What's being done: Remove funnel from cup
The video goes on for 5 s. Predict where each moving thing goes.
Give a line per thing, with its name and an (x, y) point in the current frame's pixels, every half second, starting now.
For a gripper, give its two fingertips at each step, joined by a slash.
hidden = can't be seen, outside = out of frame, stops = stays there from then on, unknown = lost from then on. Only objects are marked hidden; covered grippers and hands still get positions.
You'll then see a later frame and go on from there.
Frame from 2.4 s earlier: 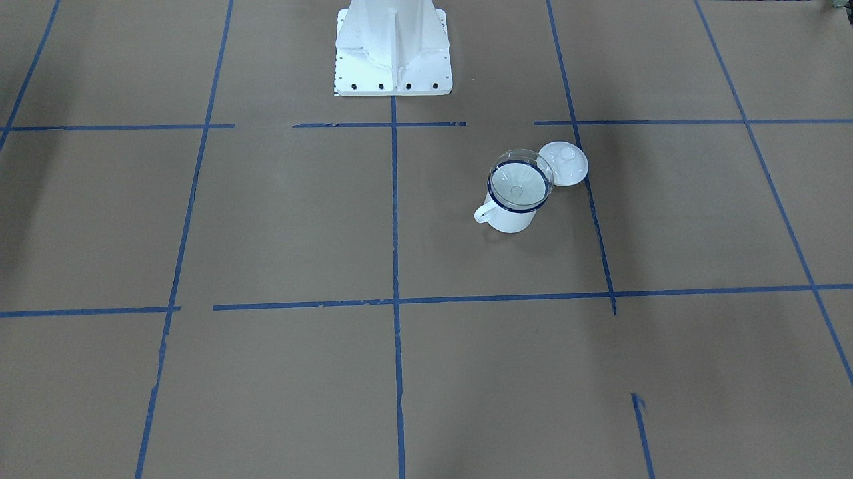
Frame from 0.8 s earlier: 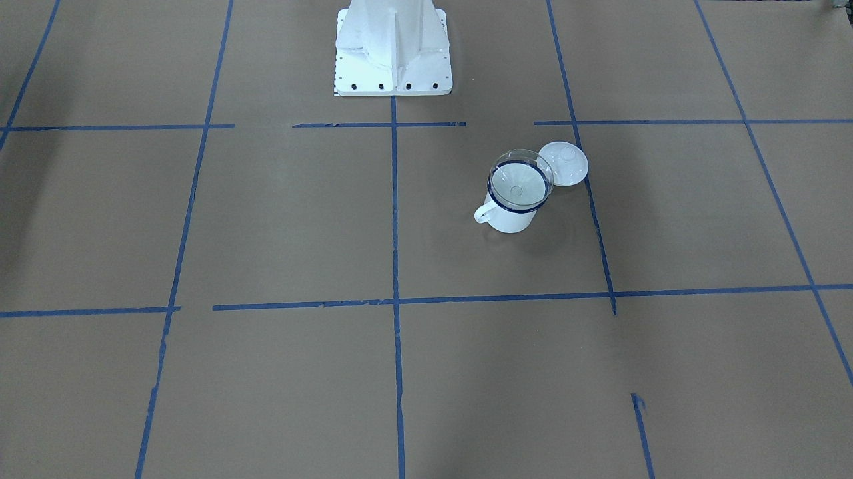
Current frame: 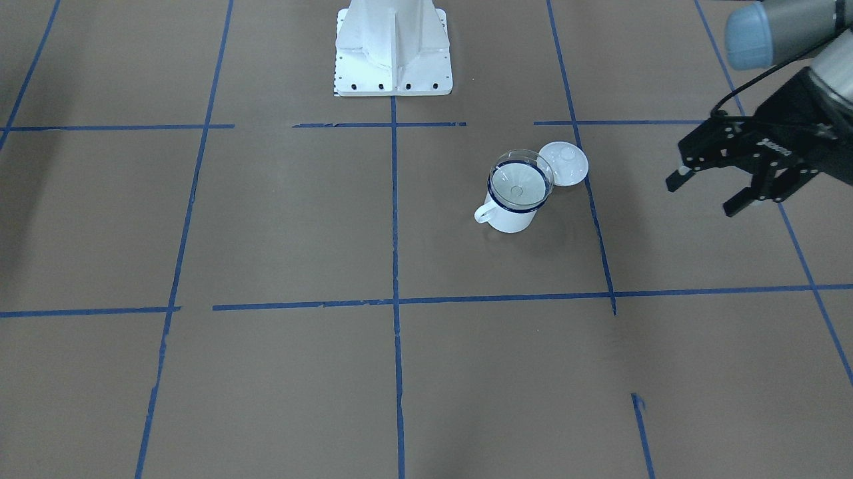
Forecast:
clear funnel: (520, 182) (520, 182) (520, 182) (520, 182) (520, 182) (521, 183) (526, 180) (539, 171) (552, 210) (575, 300) (615, 384)
robot's left gripper: (675, 210)/(623, 190) (576, 207)/(526, 203) (537, 190)/(489, 195) (522, 188)/(485, 193) (512, 188)/(479, 192) (505, 190)/(480, 193) (497, 189)/(495, 189) (501, 161)/(498, 161) (520, 193)/(518, 194) (568, 316)/(566, 317) (612, 389)/(611, 390)

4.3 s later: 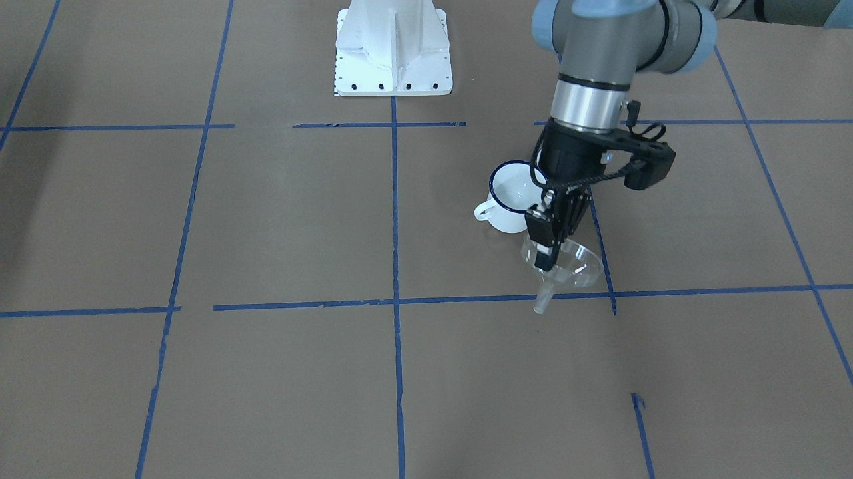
clear funnel: (561, 269) (600, 353) (612, 387) (606, 390) (600, 391) (593, 392) (586, 394) (577, 401) (567, 408) (562, 420) (562, 431)
robot's left gripper: (546, 269)/(544, 270) (602, 373)/(601, 375) (612, 398)/(612, 399) (618, 387)/(603, 403) (629, 316)/(591, 328) (657, 188)/(614, 188) (615, 142)/(573, 141) (588, 151)/(547, 155) (581, 159)/(542, 163) (583, 159)/(545, 161) (588, 158)/(550, 159)

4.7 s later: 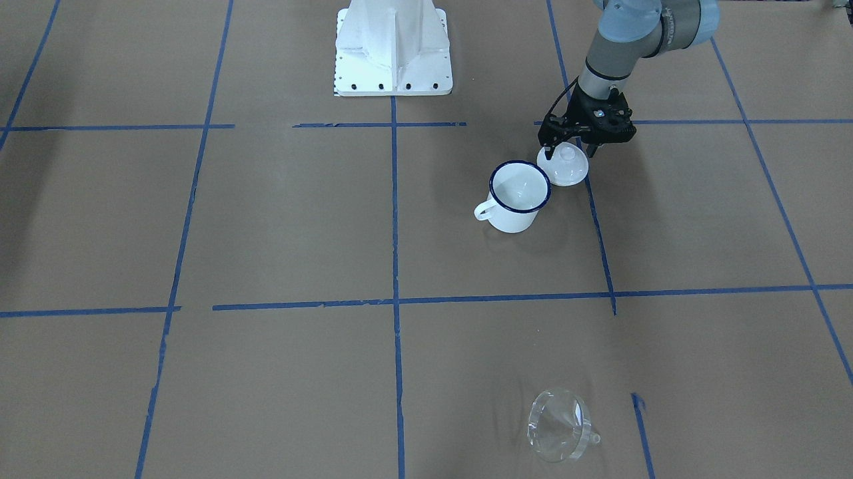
clear funnel: (561, 426) (562, 436) (563, 446) stops
white round lid: (562, 164) (562, 164) (562, 164) (566, 159) (581, 136) (564, 150) (540, 172) (523, 187) stops
robot's left gripper: (588, 158)/(550, 160) (586, 158)/(551, 160) (582, 159)/(554, 160) (575, 158)/(559, 158) (594, 134)/(576, 135) (580, 124)/(561, 125) (541, 167)/(522, 169) (539, 184)/(520, 186) (540, 183)/(522, 185) (536, 178)/(517, 180) (532, 174)/(514, 176)

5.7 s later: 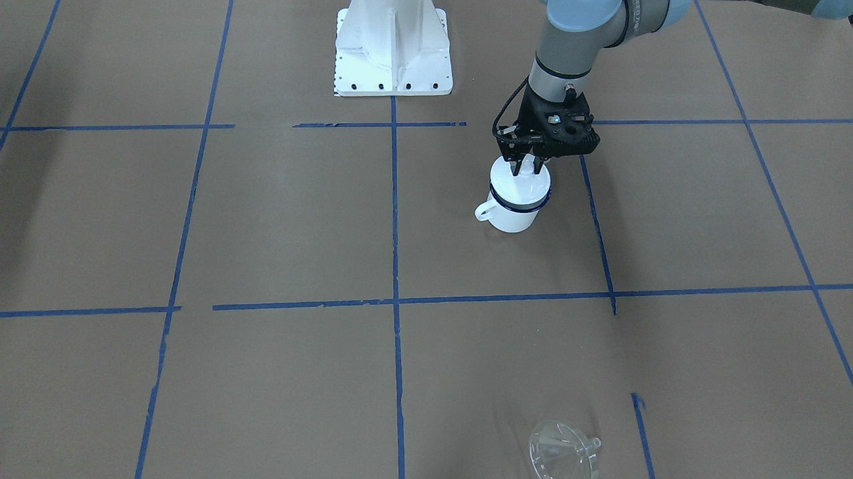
robot's left gripper: (535, 174)/(516, 175) (536, 176)/(518, 177) (535, 176)/(517, 177) (535, 176)/(517, 178) (546, 175)/(509, 177) (582, 178)/(531, 178) (761, 193)/(699, 184) outside outside outside outside

